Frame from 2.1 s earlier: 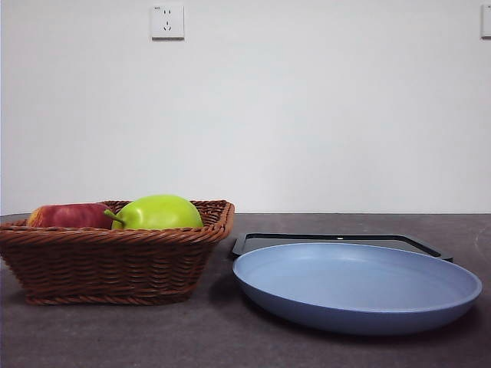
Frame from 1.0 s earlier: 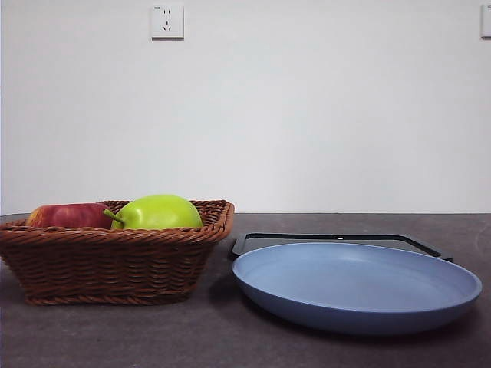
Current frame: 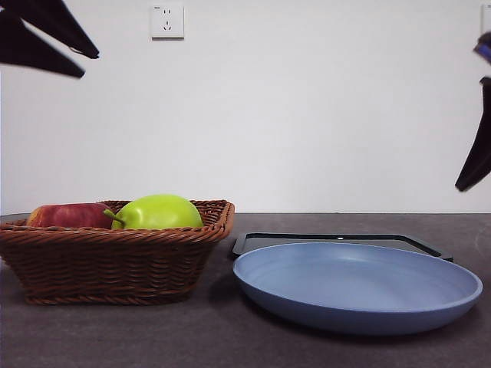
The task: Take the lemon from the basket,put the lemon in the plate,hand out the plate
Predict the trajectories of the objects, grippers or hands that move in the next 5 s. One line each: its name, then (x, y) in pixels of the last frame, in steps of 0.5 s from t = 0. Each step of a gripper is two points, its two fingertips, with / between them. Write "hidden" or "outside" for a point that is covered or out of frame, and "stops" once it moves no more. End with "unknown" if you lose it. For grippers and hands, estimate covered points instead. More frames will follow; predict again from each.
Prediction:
blue plate: (357, 288) (357, 288) (355, 288) (367, 219) (377, 179) (374, 202) (368, 212) (367, 209) (372, 211) (360, 221) (339, 235)
yellow lemon: hidden hidden hidden hidden hidden (224, 42) (309, 110) (365, 167) (401, 181) (393, 199) (357, 222)
left gripper: (83, 75)/(98, 55) (74, 92)/(111, 49) (75, 93)/(112, 50) (108, 153)/(152, 128) (120, 214)/(159, 203) (175, 120)/(216, 103) (286, 120)/(343, 109) (328, 168)/(397, 165) (283, 125)/(341, 108) outside outside
right gripper: (459, 189)/(489, 209) (422, 271)/(477, 292) (443, 286)/(455, 295) (459, 217)/(470, 227) (476, 178)/(486, 188) (477, 201)/(487, 211) (467, 216)/(478, 225) (463, 214)/(474, 224) (468, 213)/(479, 222) (444, 220)/(453, 228) (405, 232)/(412, 238)

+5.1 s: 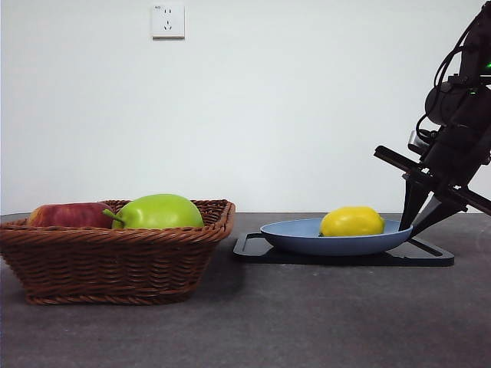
left gripper: outside outside outside (49, 26)/(53, 21) (2, 27)/(6, 21) (3, 33)/(7, 28) outside outside outside outside outside
right gripper: (400, 233)/(407, 239) (397, 207)/(427, 221) (392, 52)/(397, 55) outside outside (456, 6)/(460, 11) stops

